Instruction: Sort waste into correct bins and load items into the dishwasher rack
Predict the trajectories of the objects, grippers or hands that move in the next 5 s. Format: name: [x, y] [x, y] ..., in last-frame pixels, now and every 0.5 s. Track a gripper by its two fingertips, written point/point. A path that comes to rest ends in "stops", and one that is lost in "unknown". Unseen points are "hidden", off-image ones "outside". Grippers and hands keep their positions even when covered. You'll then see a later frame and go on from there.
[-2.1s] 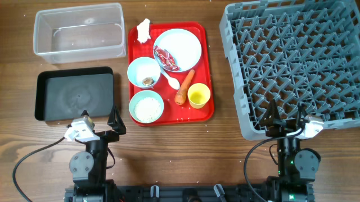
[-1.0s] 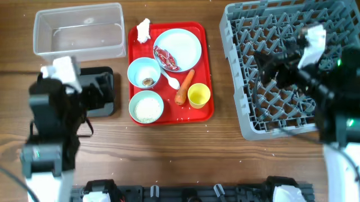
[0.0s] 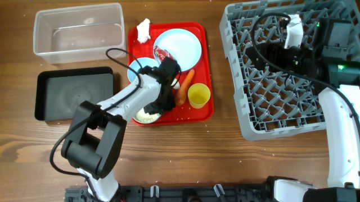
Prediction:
green bowl: [146, 107] [146, 106] [143, 103] [118, 93] [94, 83] [76, 74] [108, 83] [151, 95] [148, 103] [147, 106] [147, 106]
light blue bowl: [143, 73] [143, 73] [143, 73] [142, 73] [142, 73] [142, 73] hidden hidden [142, 73] [142, 72] [127, 71]
white rice: [147, 109] [147, 109] [144, 106] [120, 96] [98, 94] [82, 95] [79, 95] stops
robot's left gripper: [157, 111]/[165, 109] [157, 109]/[164, 108] [161, 101]/[161, 101] [135, 84]/[135, 84] [74, 80]/[74, 80] [67, 66]/[66, 66] [56, 70]/[56, 70] [166, 95]/[166, 95] [151, 99]/[175, 105] [157, 69]/[165, 70] [137, 57]/[137, 57]
robot's right gripper: [246, 52]/[267, 49] [246, 51]/[268, 48] [245, 52]/[268, 49] [246, 52]/[268, 50] [246, 52]/[268, 50] [245, 54]/[268, 52] [245, 55]/[268, 53] [246, 54]/[269, 52] [248, 56]/[272, 55] stops

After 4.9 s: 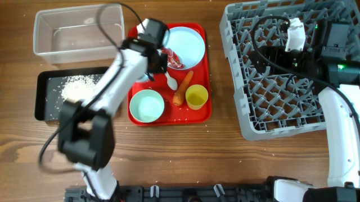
light blue bowl: [139, 67] [75, 88] [102, 72] [142, 65] hidden [142, 75] stops
red wrapper: [171, 57] [171, 57] [171, 57] [171, 57] [171, 57] [171, 57] [171, 57] [170, 56] [137, 46] [101, 37] [98, 35]
robot's left gripper: [155, 65]/[155, 65] [81, 79]/[82, 79] [70, 75]/[70, 75] [152, 65]/[152, 65] [148, 74]/[164, 77] [154, 33]/[177, 37] [165, 50]/[182, 52] [175, 56]/[175, 56] [99, 12]/[100, 12] [114, 14]/[139, 13] [143, 31]/[156, 32]

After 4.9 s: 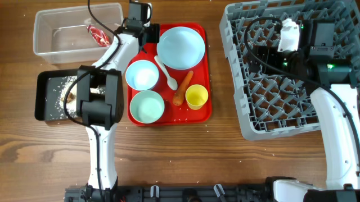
yellow cup: [196, 97] [196, 97] [196, 97] [196, 97] [197, 97] [198, 98] [200, 100] [201, 100] [201, 100] [200, 97] [197, 87]
orange carrot: [183, 89] [183, 89] [183, 89] [183, 89] [170, 89] [139, 89] [109, 90] [90, 91] [91, 94] stops
robot's left gripper: [141, 30]/[157, 31] [147, 29]/[147, 29] [75, 26]/[100, 19] [122, 36]/[143, 35] [172, 81]/[192, 87] [181, 90]/[183, 91] [132, 72]/[135, 72] [81, 97]/[94, 90] [99, 73]/[115, 65] [184, 85]/[199, 88] [191, 91]/[191, 91]
robot's right gripper: [247, 57]/[273, 58] [247, 57]/[273, 58] [247, 58]/[273, 59] [246, 59]/[273, 61] [246, 61]/[273, 63] [246, 61]/[273, 63] [246, 61]/[273, 62] [246, 60]/[273, 62] [216, 76]/[238, 73] [243, 54]/[266, 58] [243, 56]/[266, 61]

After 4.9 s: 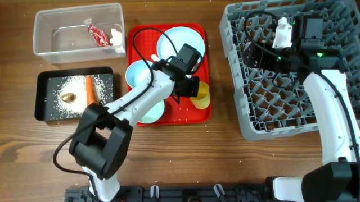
light blue plate: [181, 48] [181, 48] [181, 48] [181, 48] [181, 48] [181, 48] [181, 48] [181, 48] [181, 48] [181, 48] [177, 55]
yellow cup: [200, 95] [188, 57] [193, 56] [192, 55] [192, 54] [259, 64] [277, 101] [263, 119] [263, 120] hidden hidden
white plastic spoon: [167, 70] [167, 70] [167, 70] [167, 70] [167, 70] [167, 70] [167, 70] [167, 70] [167, 70] [167, 70] [161, 86]
robot's left gripper: [190, 91]/[191, 91] [178, 57]/[178, 57] [183, 53]/[183, 53] [184, 53]/[184, 53] [181, 53]/[182, 52] [165, 60]/[168, 59] [148, 66]/[151, 66] [148, 66]/[150, 66] [150, 69]/[154, 68] [120, 64]/[127, 61] [119, 65]/[127, 61]
robot's right gripper: [243, 55]/[266, 59] [222, 57]/[237, 54] [204, 62]/[206, 53] [192, 63]/[193, 57] [193, 61]/[196, 56] [250, 67]/[264, 74] [274, 103]/[293, 110] [256, 104]/[282, 115] [224, 29]/[250, 31] [191, 57]/[205, 59] [194, 60]/[200, 60]

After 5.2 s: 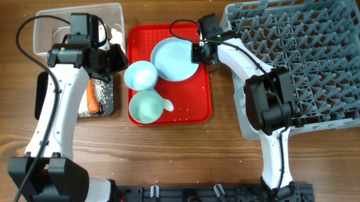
light blue bowl: [141, 75] [141, 75] [141, 75] [141, 75] [141, 75] [141, 75] [142, 74] [156, 65] [181, 42] hidden hidden
light blue plate: [175, 59] [190, 43] [237, 37] [283, 31] [321, 26] stops
robot's left gripper: [118, 65]/[128, 61] [116, 65]/[128, 61] [112, 63]/[125, 58] [107, 58]/[119, 54] [105, 57]/[122, 52] [108, 63]/[126, 57] [108, 74]/[127, 67] [107, 74]/[127, 67] [103, 75]/[130, 66] stops
robot's right gripper: [198, 59]/[198, 59] [215, 38]/[215, 38] outside outside [321, 1]/outside [186, 36]/[208, 31] [150, 74]/[164, 74] [158, 76]/[158, 76] [264, 1]/[264, 1] [291, 3]/[291, 2] [278, 9]/[278, 9]

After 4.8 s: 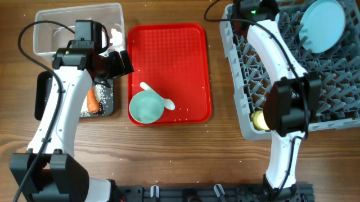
light blue bowl: hidden hidden hidden [255, 14] [254, 15] [261, 17] [270, 17] [267, 17] [260, 27] [259, 27] [251, 34]
yellow cup: [263, 120] hidden hidden hidden [272, 126] [274, 127] [277, 128] [277, 128] hidden hidden hidden
robot's right gripper: [276, 8]/[276, 7] [263, 10]/[263, 10] [247, 24]/[264, 5] outside [261, 17]/[269, 23] [266, 27]/[266, 27] [290, 22]/[290, 22] [276, 12]/[277, 12] [268, 26]/[269, 26] [261, 29]/[261, 29] [257, 31]/[257, 31]

